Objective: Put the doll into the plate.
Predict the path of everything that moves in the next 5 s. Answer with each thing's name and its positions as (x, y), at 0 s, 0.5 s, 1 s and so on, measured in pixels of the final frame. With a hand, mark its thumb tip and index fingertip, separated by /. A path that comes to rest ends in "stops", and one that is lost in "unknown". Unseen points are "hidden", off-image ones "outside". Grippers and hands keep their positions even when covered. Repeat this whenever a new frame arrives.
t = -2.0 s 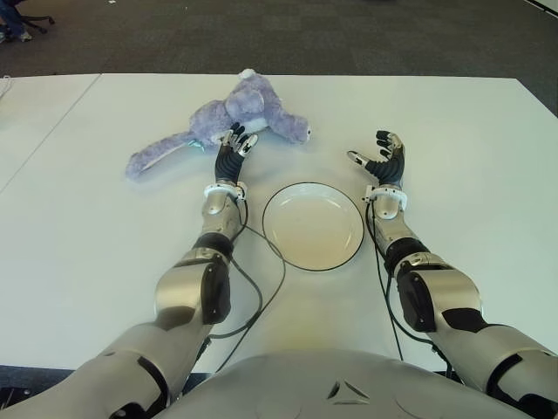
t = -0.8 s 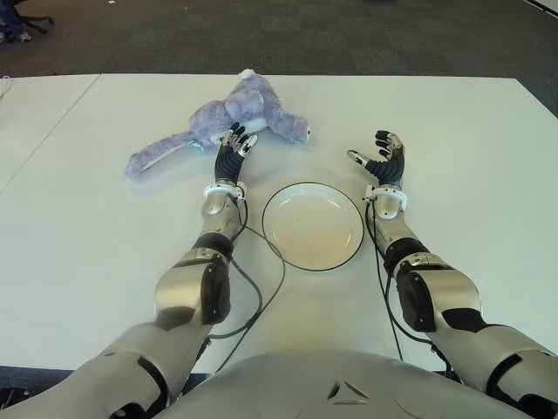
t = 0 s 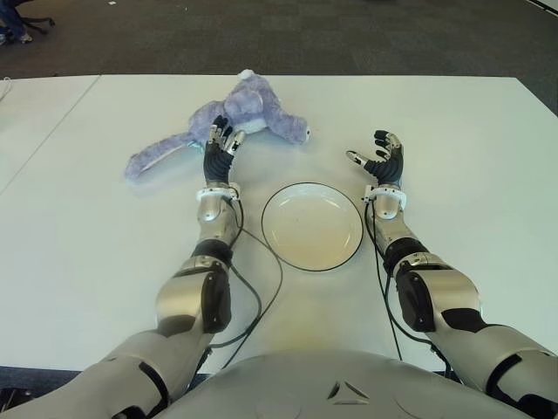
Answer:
left robot hand: (242, 132)/(220, 116) (199, 122)/(173, 111) (197, 119)/(159, 99) (201, 125)/(162, 97) (206, 131)/(165, 95) (202, 130)/(171, 92) (204, 121)/(181, 81) (205, 126)/(193, 83) (214, 132)/(206, 91) (226, 139)/(220, 101) (238, 145)/(234, 110)

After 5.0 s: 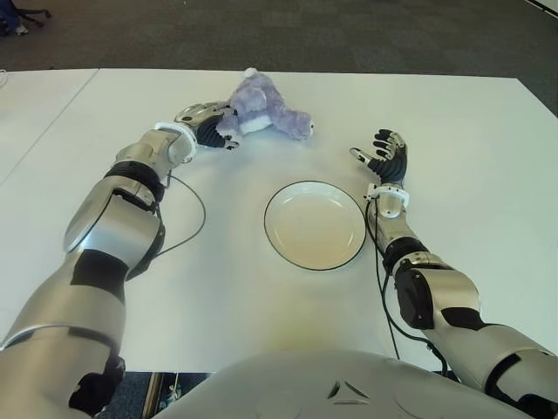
purple plush rabbit: (234, 119) (239, 119) (240, 119) (236, 119) (230, 120) (225, 123) (228, 132) stops
left robot hand: (238, 145)/(234, 110) (247, 143)/(241, 111) (252, 137)/(243, 108) (241, 141)/(237, 112) (233, 138)/(231, 113) (228, 141)/(228, 113) (243, 155)/(244, 138) (244, 182)/(248, 173) (246, 187)/(249, 176) (247, 192)/(251, 179) (249, 168)/(244, 139)

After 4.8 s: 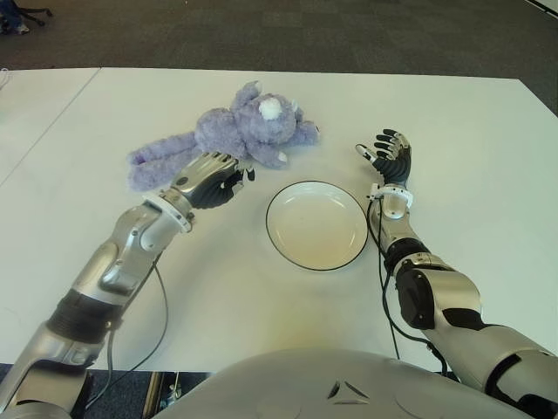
purple plush rabbit: (230, 134) (230, 134) (230, 134) (230, 134) (230, 134) (230, 134) (230, 135) (234, 138) (240, 149) (247, 159) (250, 162)
white plate with dark rim: (316, 226) (316, 226) (316, 226) (316, 226) (316, 226) (316, 226) (316, 226) (316, 226) (316, 226) (321, 234) (323, 243)
left robot hand: (251, 179)/(251, 166) (246, 151)/(234, 99) (242, 130)/(224, 71) (240, 118)/(224, 66) (242, 117)/(235, 80) (248, 127)/(242, 100) (246, 136)/(237, 112) (251, 145)/(240, 123) (253, 159)/(243, 134) (252, 171)/(247, 144) (253, 172)/(248, 145)

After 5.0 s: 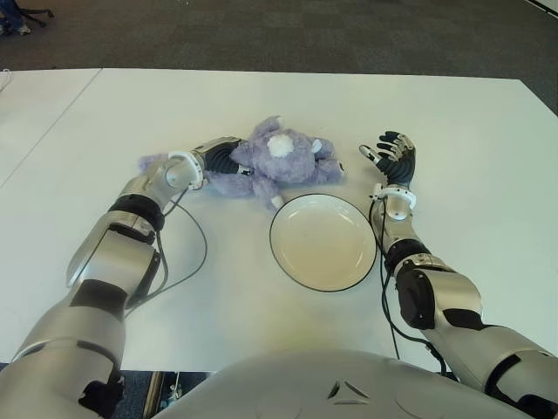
purple plush rabbit: (250, 162) (238, 155) (228, 149) (226, 143) (237, 124) (248, 98) (262, 95) (269, 108) (286, 138) (303, 165) (321, 180)
left robot hand: (253, 172)/(248, 145) (248, 159)/(238, 136) (245, 149)/(230, 129) (243, 143)/(228, 125) (252, 131)/(239, 105) (258, 114)/(248, 77) (264, 119)/(254, 73) (269, 134)/(261, 84) (283, 158)/(275, 112) (297, 180)/(289, 138) (311, 192)/(304, 150)

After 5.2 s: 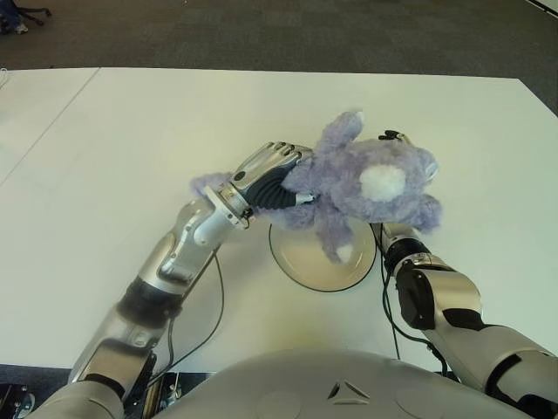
purple plush rabbit: (329, 187) (327, 203) (314, 215) (308, 209) stops
left robot hand: (316, 197)/(311, 155) (316, 212)/(310, 173) (309, 223)/(300, 189) (303, 215)/(292, 185) (304, 220)/(294, 183) (304, 224)/(297, 175) stops

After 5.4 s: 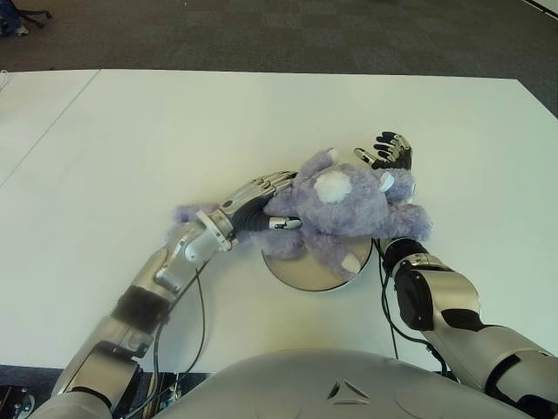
left robot hand: (302, 223)/(297, 174) (301, 223)/(298, 174) (300, 223)/(298, 174) (298, 223)/(297, 172) (288, 218)/(292, 162) (256, 199)/(263, 138) (194, 157)/(197, 94) (131, 115)/(130, 51) (118, 98)/(111, 52) (140, 98)/(124, 83) (153, 98)/(132, 102)

